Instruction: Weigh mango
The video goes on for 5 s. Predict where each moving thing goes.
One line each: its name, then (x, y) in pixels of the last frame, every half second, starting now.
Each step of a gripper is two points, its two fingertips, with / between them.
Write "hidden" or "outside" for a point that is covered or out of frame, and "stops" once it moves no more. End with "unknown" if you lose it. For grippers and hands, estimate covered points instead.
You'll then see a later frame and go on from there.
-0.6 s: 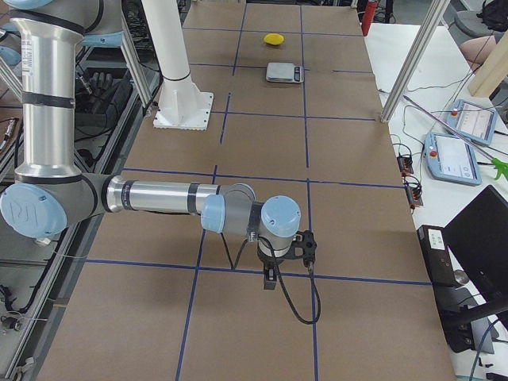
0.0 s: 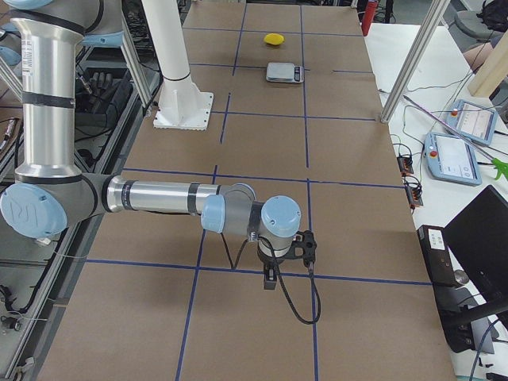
yellow mango: (274, 39) (274, 39) (274, 39) (274, 39) (274, 39) (274, 39) (275, 39) (276, 39) (280, 49) (283, 60) (285, 66)
right gripper: outside outside (287, 13)/(287, 7) (283, 21)/(283, 15) (279, 32)/(279, 26) (275, 43)/(275, 37) (275, 44)/(276, 38) (276, 44)/(277, 39) (280, 54)/(281, 49) (285, 64)/(285, 59) (289, 66)/(289, 60)

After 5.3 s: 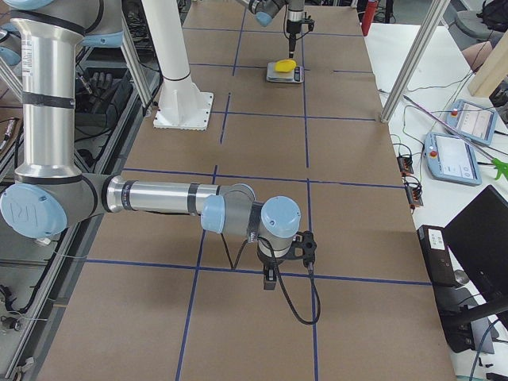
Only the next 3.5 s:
right gripper: (291, 59)/(291, 52) (293, 25)/(293, 19) outside outside outside outside outside outside

